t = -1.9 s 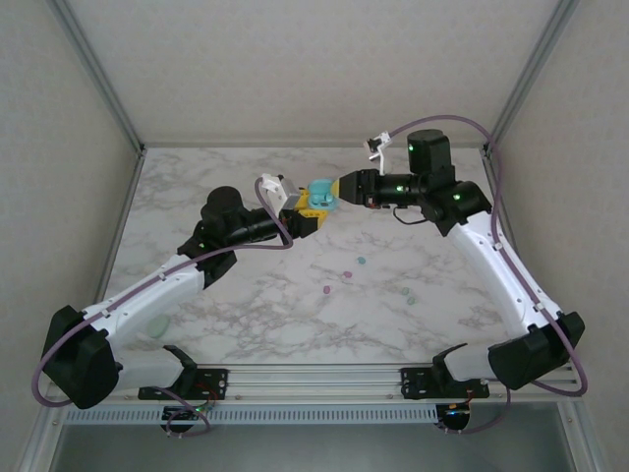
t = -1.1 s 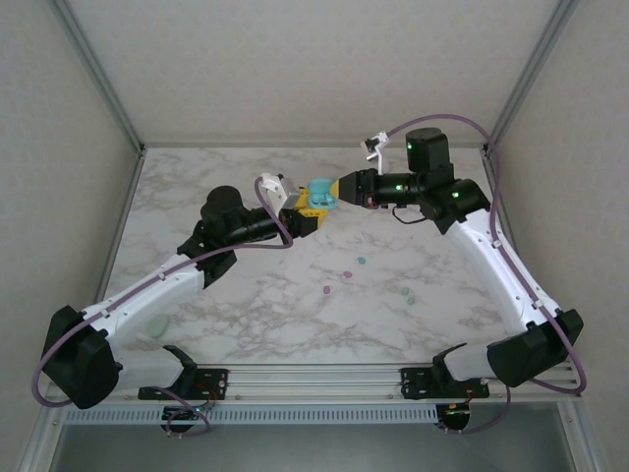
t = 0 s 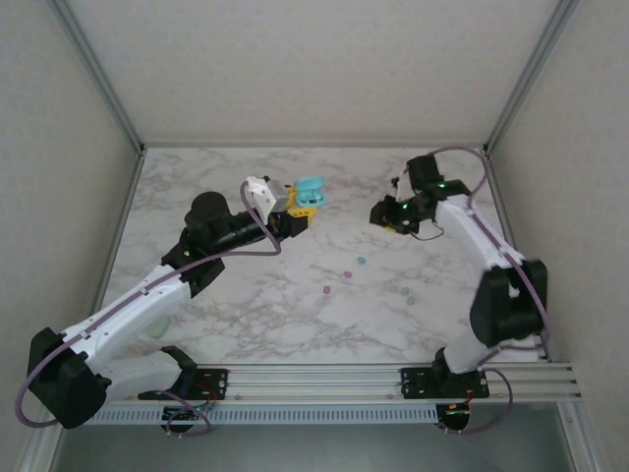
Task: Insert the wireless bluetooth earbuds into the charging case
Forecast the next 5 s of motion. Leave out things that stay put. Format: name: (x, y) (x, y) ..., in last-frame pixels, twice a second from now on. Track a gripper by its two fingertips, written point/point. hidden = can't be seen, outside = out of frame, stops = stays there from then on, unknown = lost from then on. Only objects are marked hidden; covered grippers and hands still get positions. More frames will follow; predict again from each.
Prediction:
blue earbud: (362, 261) (362, 261) (362, 261) (361, 260) (358, 257) (358, 257) (355, 258) (357, 259) hidden hidden (331, 193)
robot's right gripper: (372, 222)/(383, 226) (355, 255)/(367, 261) (351, 257)/(364, 265) (351, 260)/(364, 267) (353, 254)/(364, 260) (353, 251)/(364, 256) (349, 252)/(358, 255) (352, 254)/(360, 255) (354, 257)/(361, 257) (353, 251)/(357, 251) (346, 203)/(350, 204)

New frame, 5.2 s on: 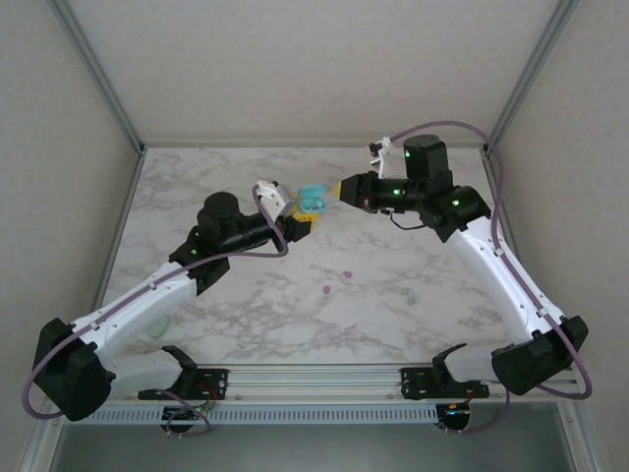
blue earbud: (331, 193) (313, 196) hidden hidden hidden hidden hidden hidden (313, 203) (313, 204) hidden
robot's right gripper: (335, 194)/(338, 195) (315, 196)/(318, 197) (311, 195)/(314, 197) (308, 194)/(311, 196) (308, 195)/(312, 196) (309, 195)/(315, 197) (310, 193)/(316, 195) (312, 194)/(319, 196) (332, 181)/(343, 183) (319, 171)/(333, 178) (322, 190)/(334, 200)

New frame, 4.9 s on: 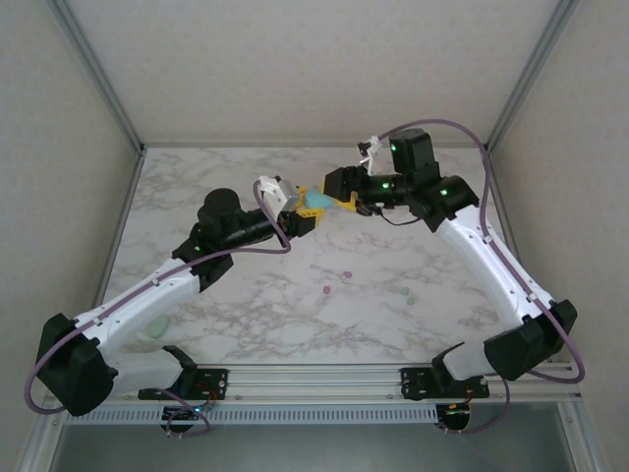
blue charging case: (317, 199) (318, 195) (318, 193) (319, 191) (329, 197) (341, 213) (336, 220) stops
robot's left gripper: (320, 200)/(327, 211) (321, 196)/(328, 207) (322, 193)/(329, 204) (320, 192)/(329, 207) (305, 187)/(324, 209) (242, 182)/(280, 194) (214, 195)/(254, 194) (212, 197)/(252, 195) (208, 199)/(242, 191) (161, 242)/(186, 225) (143, 274)/(165, 255)
robot's right gripper: (320, 191)/(333, 200) (319, 186)/(324, 198) (318, 188)/(321, 198) (319, 189)/(321, 195) (338, 184)/(341, 190) (342, 220)/(347, 226) (336, 215)/(340, 220) (337, 218)/(347, 227) (352, 209)/(370, 219) (363, 219)/(384, 227) (362, 220)/(382, 229)

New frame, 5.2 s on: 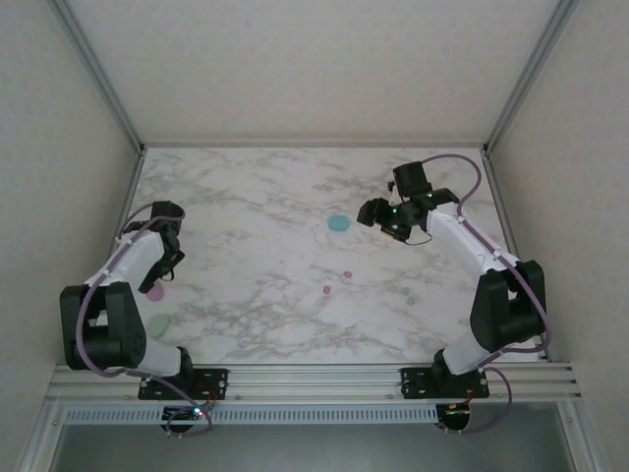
pink charging case: (154, 289) (154, 289) hidden hidden hidden hidden hidden hidden (292, 263) stops
robot's left gripper: (142, 280)/(164, 261) (144, 292)/(167, 273) (145, 294)/(165, 278) (151, 290)/(166, 279) (164, 288)/(176, 279) (211, 265)/(224, 260) (270, 261)/(283, 264) (282, 265)/(299, 278) (248, 230)/(273, 236) (219, 235)/(245, 229) (175, 239)/(204, 226)
robot's right gripper: (362, 221)/(382, 231) (361, 224)/(381, 235) (361, 226)/(380, 237) (361, 227)/(380, 237) (363, 236)/(383, 247) (367, 244)/(387, 254) (370, 245)/(390, 256) (372, 247)/(393, 258) (358, 241)/(376, 251) (312, 250)/(326, 239) (307, 264)/(302, 243)

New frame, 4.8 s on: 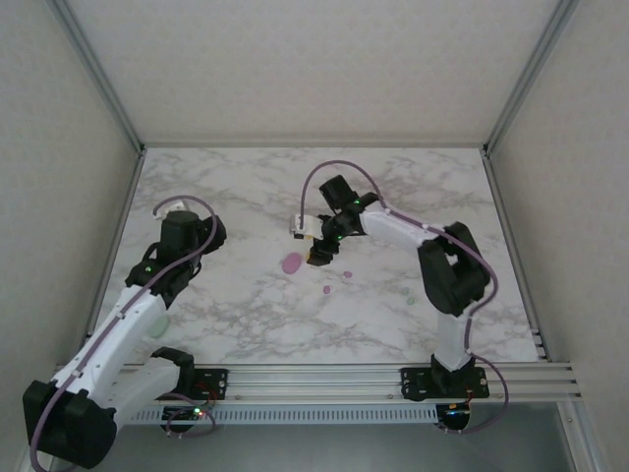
pink charging case: (292, 263) (292, 263) (292, 263) (292, 265) (295, 260) (302, 244) (309, 228) stops
robot's left gripper: (186, 235)/(214, 222) (172, 242)/(201, 228) (171, 243)/(200, 230) (171, 243)/(200, 230) (176, 244)/(205, 231) (214, 212)/(238, 211) (280, 213)/(294, 236) (299, 224)/(308, 246) (307, 227)/(313, 245) stops
robot's right gripper: (307, 259)/(307, 239) (301, 264)/(293, 243) (299, 273)/(290, 256) (302, 276)/(294, 260) (299, 272)/(295, 261) (304, 234)/(306, 223) (313, 240)/(314, 228) stops

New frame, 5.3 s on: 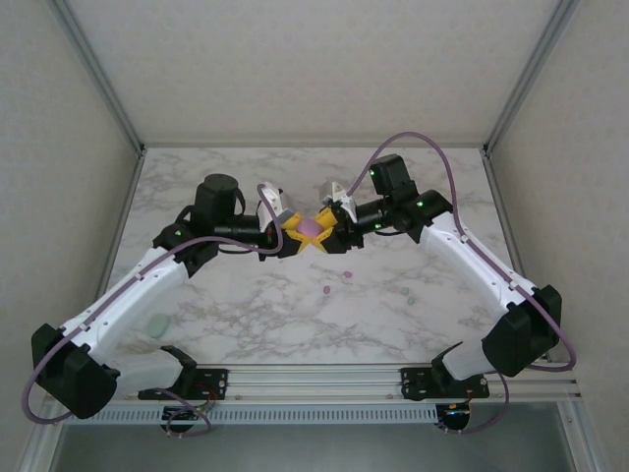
pink charging case: (310, 228) (309, 216) (308, 205) (307, 194) (307, 192) (307, 190) (307, 189) stops
robot's left gripper: (311, 230)/(315, 243) (307, 222)/(312, 234) (303, 195)/(309, 206) (307, 193)/(313, 203) (308, 191)/(314, 202) (307, 191)/(315, 203) (306, 186)/(318, 205) (309, 186)/(319, 203) stops
robot's right gripper: (313, 243)/(313, 230) (320, 228)/(328, 208) (323, 181)/(329, 193) (306, 188)/(309, 201) (308, 186)/(310, 197) (312, 187)/(312, 191) (312, 186)/(312, 190) stops

